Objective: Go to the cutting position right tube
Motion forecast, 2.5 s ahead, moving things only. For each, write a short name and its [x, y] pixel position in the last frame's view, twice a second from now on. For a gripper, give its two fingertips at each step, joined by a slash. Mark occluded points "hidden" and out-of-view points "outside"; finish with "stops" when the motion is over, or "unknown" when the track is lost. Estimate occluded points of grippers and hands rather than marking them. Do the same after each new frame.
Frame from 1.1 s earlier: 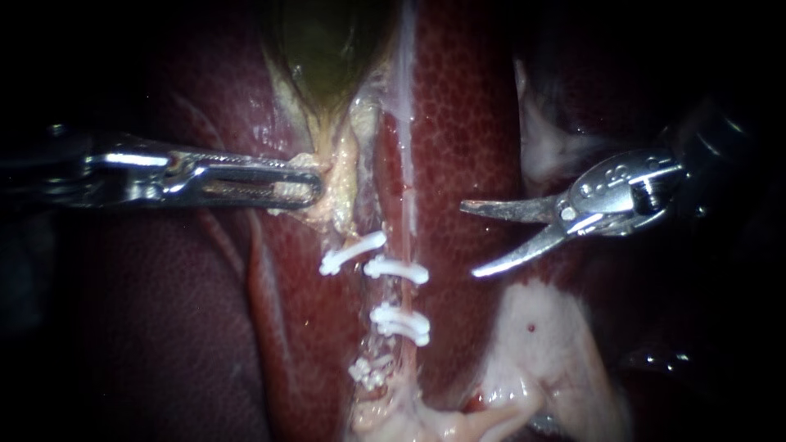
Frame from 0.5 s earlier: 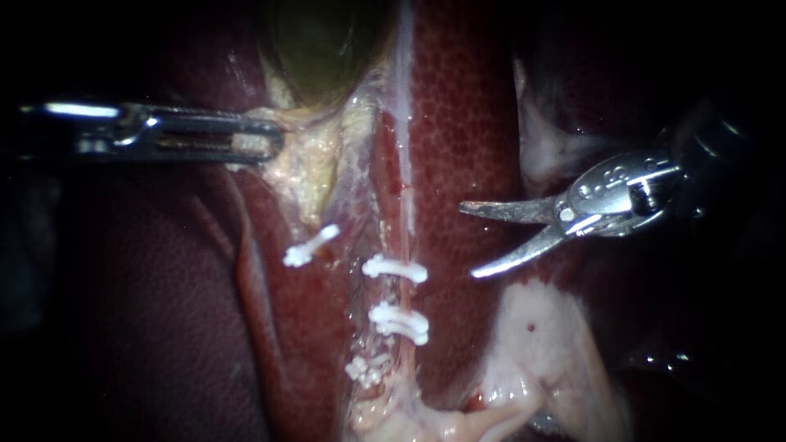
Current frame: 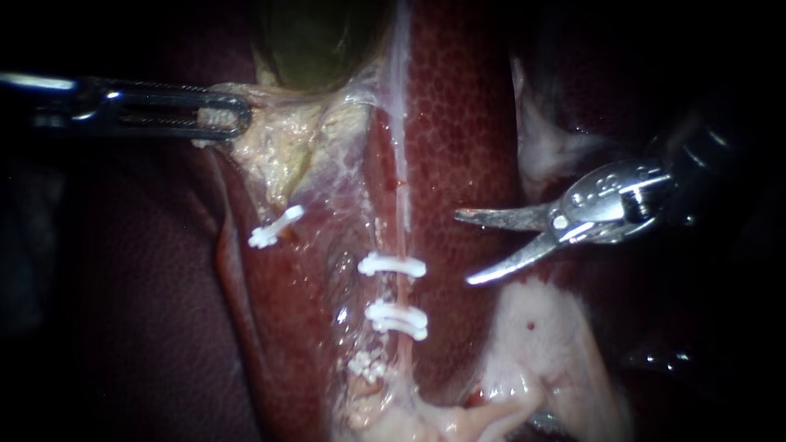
right gripper: [454, 215]/[467, 281] [435, 247]/[434, 302] [400, 269]/[397, 318] [370, 274]/[368, 323] [355, 273]/[349, 320] [354, 273]/[346, 313]

